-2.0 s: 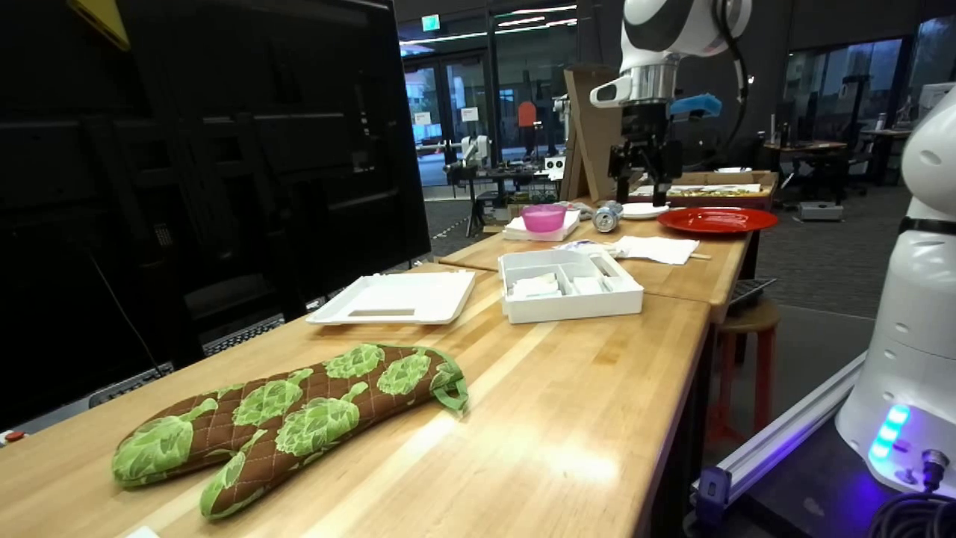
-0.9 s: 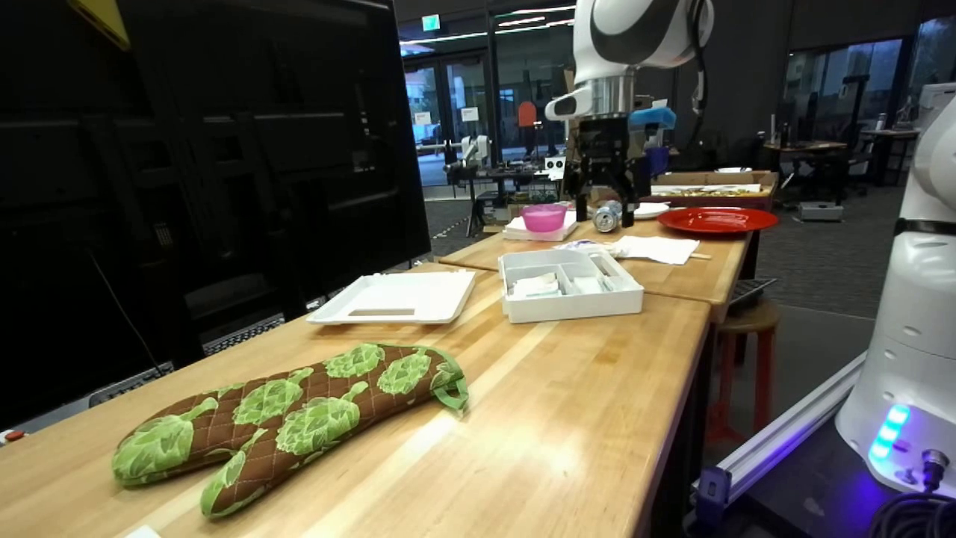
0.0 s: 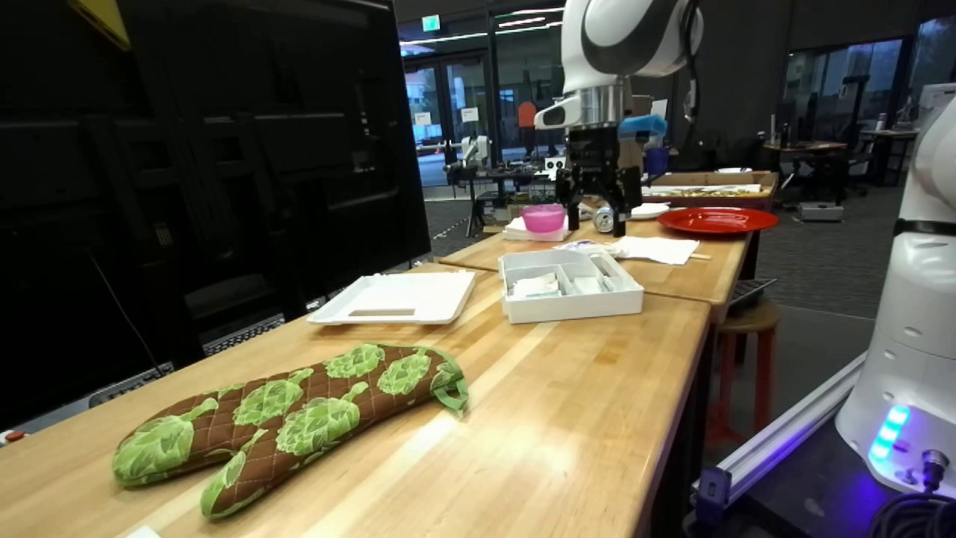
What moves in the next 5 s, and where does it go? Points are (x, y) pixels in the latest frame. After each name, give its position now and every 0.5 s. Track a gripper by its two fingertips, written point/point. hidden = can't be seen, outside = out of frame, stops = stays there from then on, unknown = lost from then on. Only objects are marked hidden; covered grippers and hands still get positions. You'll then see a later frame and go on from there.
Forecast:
gripper: (575, 232)/(618, 238) (568, 228)/(612, 236) (553, 237)/(602, 243) (535, 245)/(588, 248) (529, 247)/(581, 251) (505, 260)/(547, 276) (497, 271)/(524, 295) (502, 258)/(524, 285) (520, 255)/(547, 281) (516, 249)/(531, 277) (519, 250)/(523, 280)

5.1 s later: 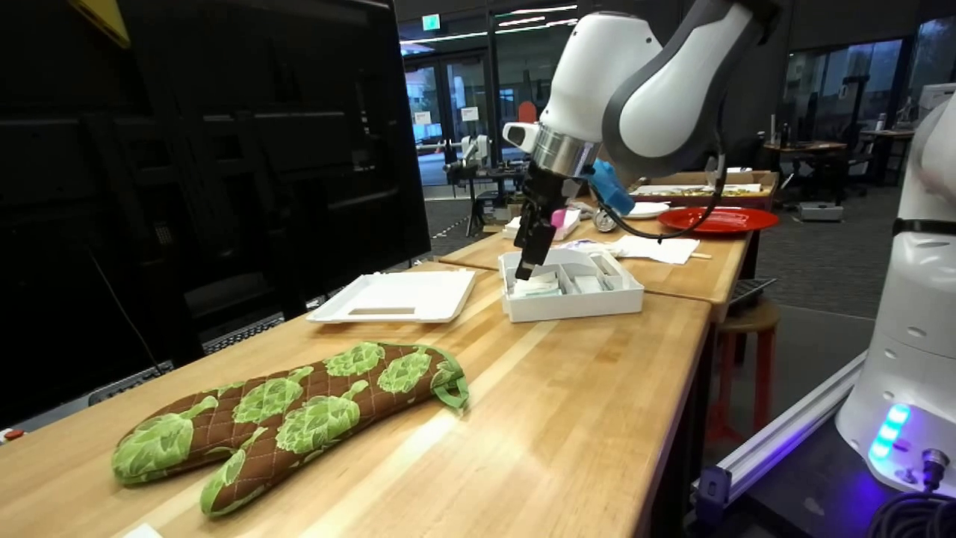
gripper: (518, 250)/(521, 279) (517, 245)/(512, 277) (515, 244)/(513, 277) (540, 258)/(535, 290) (548, 259)/(539, 289) (552, 259)/(539, 284) (554, 268)/(541, 290) (553, 268)/(540, 290) (551, 269)/(539, 292) (548, 272)/(536, 297) (547, 273)/(536, 301)

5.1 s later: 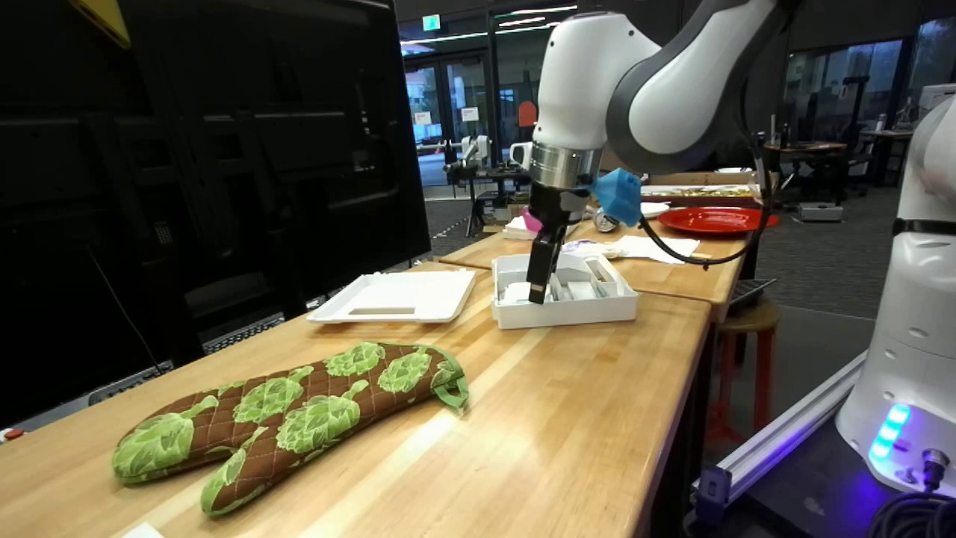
gripper: (547, 274)/(536, 302) (547, 274)/(536, 303) (548, 274)/(536, 302) (546, 275)/(535, 303) (542, 277)/(531, 307) (544, 279)/(532, 307) (543, 278)/(531, 306) (539, 288)/(533, 302) (535, 294)/(535, 296) (537, 288)/(532, 298) (539, 274)/(527, 298)

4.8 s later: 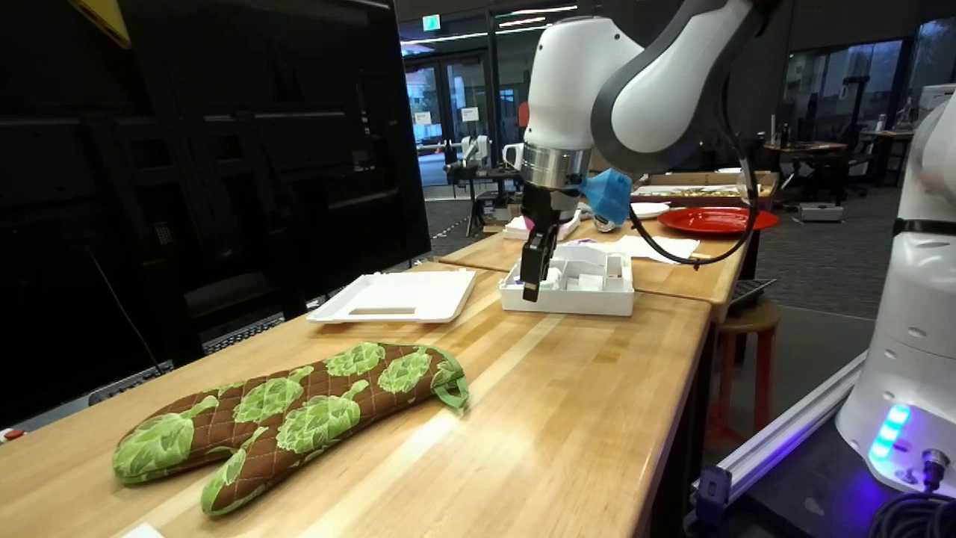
gripper: (539, 281)/(530, 300) (537, 264)/(523, 289) (539, 252)/(524, 273) (545, 253)/(531, 271) (548, 265)/(535, 282) (549, 271)/(537, 289) (549, 271)/(536, 289) (546, 271)/(533, 289) (544, 275)/(530, 292) (539, 279)/(530, 291) (531, 283)/(530, 285)

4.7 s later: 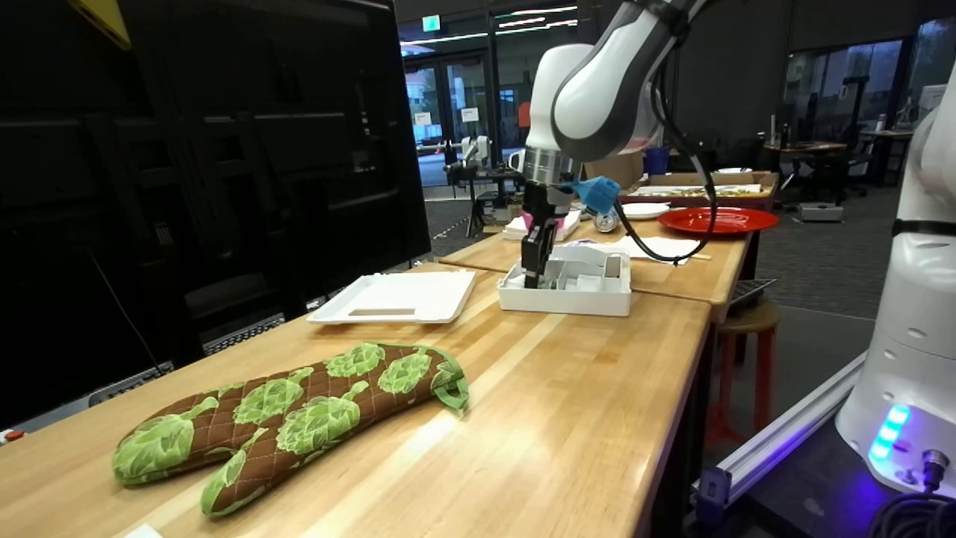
bundle of small paper packets: (532, 284) (528, 281) (523, 278) (526, 274) (523, 253) (534, 225) (552, 195) (581, 182) (599, 190) (603, 200) (601, 210)
gripper: (536, 282)/(531, 289) (530, 284)/(530, 284) (526, 280)/(526, 280) (528, 267)/(528, 268) (527, 245)/(526, 246) (531, 207)/(530, 208) (558, 182)/(558, 183) (588, 172)/(587, 172) (612, 179)/(611, 179) (612, 198)/(612, 198) (606, 205)/(605, 205)

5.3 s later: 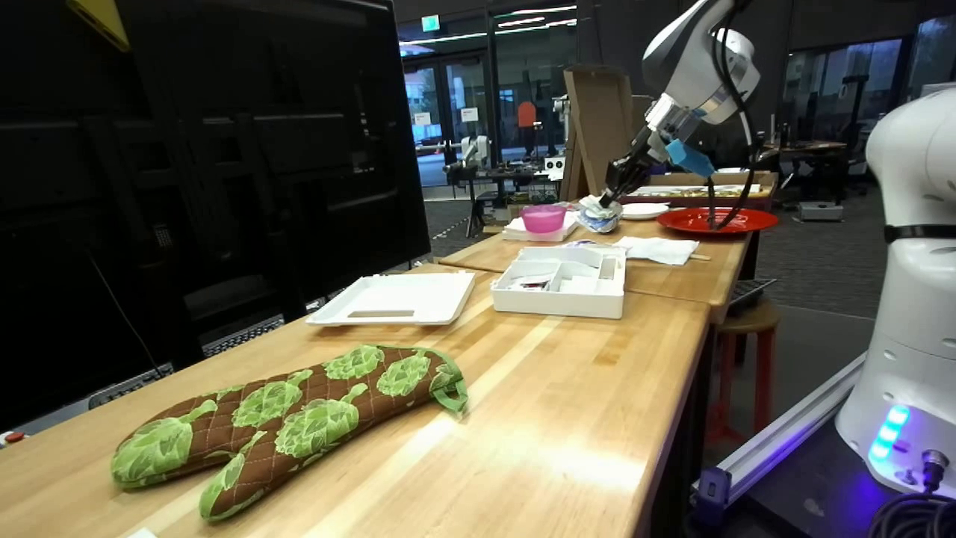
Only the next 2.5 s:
bundle of small paper packets: (599, 215) (600, 240) stops
gripper: (603, 207)/(602, 207) (607, 212)/(597, 209) (615, 218)/(594, 213) (618, 235)/(598, 235) (602, 217)/(585, 221) (593, 239)/(582, 248)

